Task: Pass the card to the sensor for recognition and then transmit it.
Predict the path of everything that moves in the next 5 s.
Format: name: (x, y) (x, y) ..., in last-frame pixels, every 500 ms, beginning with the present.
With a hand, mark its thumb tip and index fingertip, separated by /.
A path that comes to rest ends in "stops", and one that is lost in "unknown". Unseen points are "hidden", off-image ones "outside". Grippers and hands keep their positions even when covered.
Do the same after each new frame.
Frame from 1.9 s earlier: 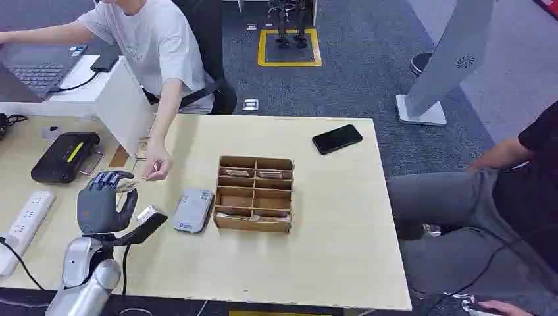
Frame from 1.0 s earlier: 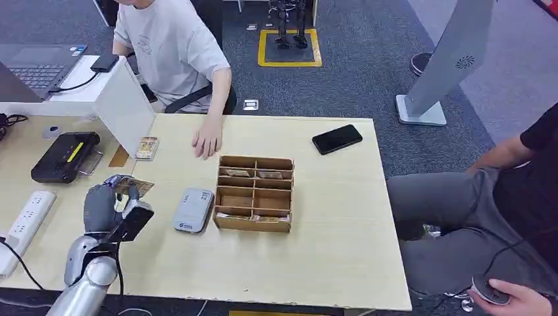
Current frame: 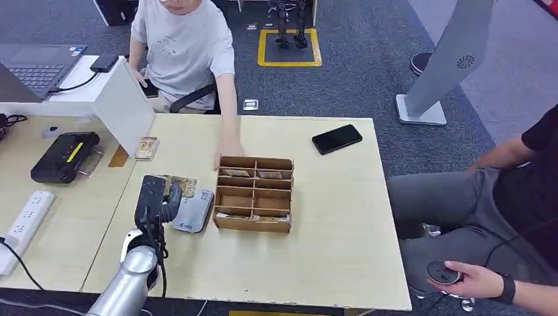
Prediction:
gold printed card: (177, 187) (179, 189) (172, 202) (166, 207) (165, 209) (167, 205) (175, 188) (124, 98) (114, 82) (122, 90) (130, 100)
round white push button: (444, 273) (438, 294) (437, 306) (440, 311) (449, 306) (493, 272) (556, 210) (511, 215) (490, 220) (482, 222) (492, 218)
robot hand: (175, 186)/(167, 179) (177, 188)/(168, 181) (167, 200)/(160, 193) (161, 205)/(153, 200) (160, 207)/(152, 202) (162, 203)/(154, 198) (173, 186)/(163, 182) (119, 98)/(106, 89) (107, 83)/(103, 72) (116, 94)/(114, 84) (124, 109)/(120, 80)
right hand of person in white: (215, 168)/(224, 170) (216, 175)/(225, 175) (212, 175)/(221, 177) (189, 178)/(194, 190) (186, 181)/(186, 193) (183, 179)/(183, 192) (185, 177)/(189, 189) (186, 172)/(193, 184) (166, 126)/(173, 146) (134, 95)/(134, 112) (130, 97)/(130, 110)
hand of person in black: (446, 264)/(428, 281) (438, 283)/(425, 302) (437, 297)/(432, 314) (438, 301)/(435, 315) (449, 296)/(442, 309) (496, 264)/(473, 274) (545, 211)/(535, 214) (499, 213)/(484, 227) (475, 216)/(465, 234) (463, 219)/(459, 234) (471, 213)/(470, 229)

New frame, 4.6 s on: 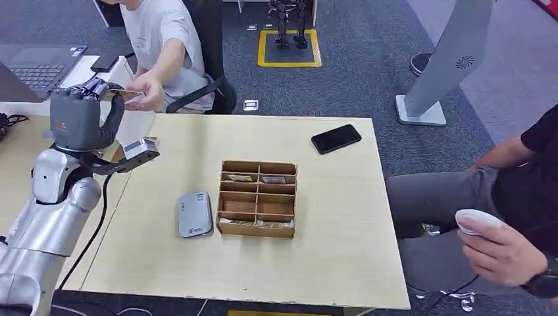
gold printed card: (125, 93) (132, 101) (139, 110) (144, 121) (148, 134) (148, 142) (145, 145) (144, 148) stops
round white push button: (480, 223) (495, 217) (509, 212) (521, 208) (533, 206) (514, 213) (495, 216) (494, 220) (487, 222) (483, 225) (478, 229)
thin dark smartphone: hidden hidden (120, 57) (117, 53) (113, 46) (111, 36) (110, 26) (108, 28) (111, 26) (109, 27) (107, 33)
robot hand: (118, 97)/(116, 86) (126, 112)/(121, 79) (134, 127)/(127, 71) (171, 172)/(167, 104) (228, 237)/(230, 165) (253, 272)/(258, 197) (253, 274)/(258, 199) (243, 258)/(248, 212) (247, 266)/(251, 217) (242, 264)/(250, 217) (240, 262)/(249, 216)
right hand of person in white: (127, 90)/(126, 106) (131, 99)/(131, 111) (135, 109)/(137, 117) (140, 118)/(143, 125) (146, 127)/(150, 135) (149, 132)/(152, 142) (149, 138)/(152, 148) (145, 141)/(150, 155) (146, 141)/(152, 154) stops
left hand of person in white: outside outside (131, 60)/(125, 66) (126, 52)/(119, 59) (118, 37)/(110, 47) (116, 24)/(110, 36) (112, 16)/(107, 29) (113, 15)/(106, 31) (112, 16)/(106, 28) (108, 19)/(105, 30) (105, 26)/(103, 35)
hand of person in black: (460, 219)/(459, 234) (473, 212)/(473, 228) (486, 205)/(488, 222) (499, 201)/(502, 218) (512, 199)/(515, 215) (495, 206)/(500, 221) (480, 211)/(484, 225) (478, 216)/(483, 229) (471, 219)/(477, 231) (468, 223)/(475, 235) (463, 227)/(471, 239)

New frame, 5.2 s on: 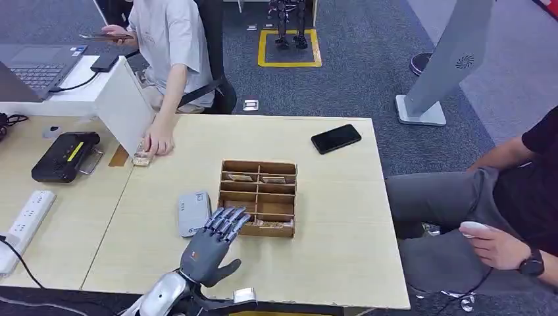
round white push button: (475, 230) (473, 230) (472, 230) (469, 225) (464, 223) (461, 224) (460, 226) (459, 227) (458, 227) (456, 227) (453, 227)
thin dark smartphone: (106, 37) (105, 41) (104, 45) (103, 51) stops
robot hand: (240, 261)/(248, 216) (238, 258)/(247, 214) (236, 256)/(246, 211) (238, 254)/(248, 209) (239, 252)/(249, 207) stops
right hand of person in white: (146, 147)/(149, 157) (143, 150)/(146, 162) (139, 154)/(143, 168) (139, 152)/(144, 162) (139, 152)/(144, 158) (139, 151)/(143, 158) (139, 149)/(142, 157) (139, 148)/(141, 157) (138, 148)/(141, 157) (138, 143)/(143, 155) (138, 135)/(146, 152)
left hand of person in white: (103, 29)/(102, 38) (104, 32)/(102, 42) (106, 36)/(102, 46) (101, 43)/(101, 53) (100, 47)/(102, 57) (101, 48)/(101, 57) (101, 46)/(100, 55) (100, 45)/(99, 54) stops
hand of person in black: (460, 229)/(469, 240) (459, 230)/(468, 240) (457, 230)/(466, 241) (454, 224)/(462, 235) (450, 223)/(458, 234) (448, 223)/(456, 235) (447, 225)/(455, 236) (446, 226)/(454, 237) (444, 226)/(453, 237) (441, 226)/(451, 237) (439, 226)/(449, 237)

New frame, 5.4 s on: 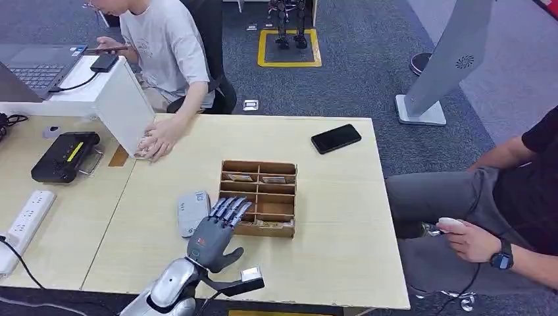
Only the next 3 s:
gold printed card: (237, 223) (237, 223) (237, 225) (236, 227) (215, 201) (180, 155) (146, 110)
round white push button: (452, 226) (452, 227) (453, 228) (513, 213) (536, 207) (509, 214) (482, 221)
robot hand: (242, 251)/(250, 203) (242, 248)/(249, 202) (242, 236)/(248, 213) (242, 229)/(247, 225) (216, 199)/(222, 194) (174, 148)/(181, 143) (133, 98)/(139, 92)
right hand of person in white: (144, 133)/(138, 150) (144, 136)/(136, 155) (142, 137)/(133, 156) (142, 137)/(132, 156) (146, 130)/(136, 149) (152, 119)/(144, 139) (158, 108)/(152, 128)
hand of person in black: (438, 225)/(446, 236) (439, 227)/(446, 237) (441, 228)/(448, 238) (505, 213)/(501, 223) (530, 207)/(520, 219) (500, 215)/(494, 228) (470, 223)/(468, 237)

